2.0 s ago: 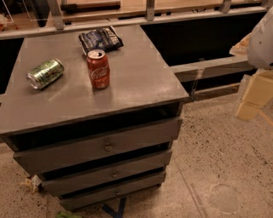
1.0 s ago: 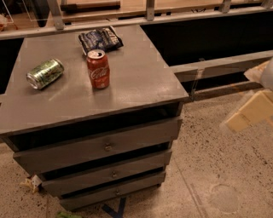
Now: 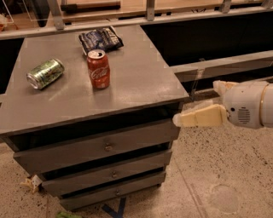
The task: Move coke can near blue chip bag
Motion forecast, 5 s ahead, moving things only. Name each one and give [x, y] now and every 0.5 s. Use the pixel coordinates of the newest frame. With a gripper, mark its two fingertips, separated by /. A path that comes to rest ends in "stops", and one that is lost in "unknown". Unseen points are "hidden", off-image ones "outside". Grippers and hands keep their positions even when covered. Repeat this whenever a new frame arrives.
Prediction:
robot gripper with yellow fingers: [175, 120]/[215, 84] [173, 114]/[216, 79] [160, 111]/[200, 75] [140, 110]/[176, 72] [120, 110]/[155, 72] [118, 110]/[154, 72] [116, 107]/[154, 72] [112, 102]/[151, 70] [108, 98]/[148, 67] [104, 94]/[141, 63] [100, 90]/[135, 61]

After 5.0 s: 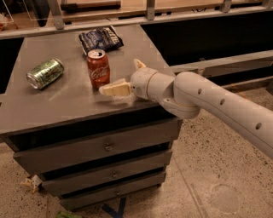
red Coke can: [99, 69] [99, 69] [99, 69] [99, 68] [101, 66] [104, 64] [110, 64] [120, 63] [126, 61] [127, 55] [128, 49]
robot gripper with yellow fingers: [100, 90]/[135, 61] [97, 87]/[130, 57] [92, 85]/[125, 56] [90, 83]/[117, 56] [91, 77]/[107, 59] [94, 75]/[110, 59] [100, 75]/[117, 59] [109, 73]/[127, 58] [114, 72]/[134, 58] [115, 66]/[135, 52] [117, 60]/[136, 47]

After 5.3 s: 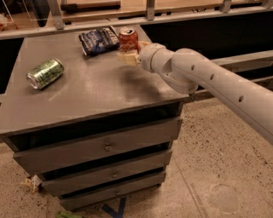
red Coke can: [129, 46] [129, 40] [129, 35] [129, 32] [128, 34] [127, 36] [126, 37] [127, 38] [130, 37] stops
robot gripper with yellow fingers: [118, 56]/[136, 43] [118, 51]/[136, 38] [118, 46]/[136, 34] [118, 43]/[136, 31] [117, 44]/[135, 33] [116, 45]/[134, 34] [115, 46]/[133, 35] [117, 46]/[135, 36] [119, 46]/[138, 37] [113, 53]/[149, 34] [116, 52]/[152, 34]

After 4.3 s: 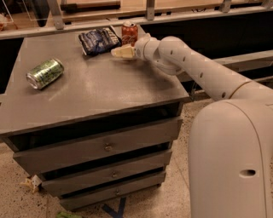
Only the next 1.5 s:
robot gripper with yellow fingers: [112, 53]/[148, 34] [115, 52]/[151, 34] [122, 52]/[159, 33] [129, 52]/[167, 33]

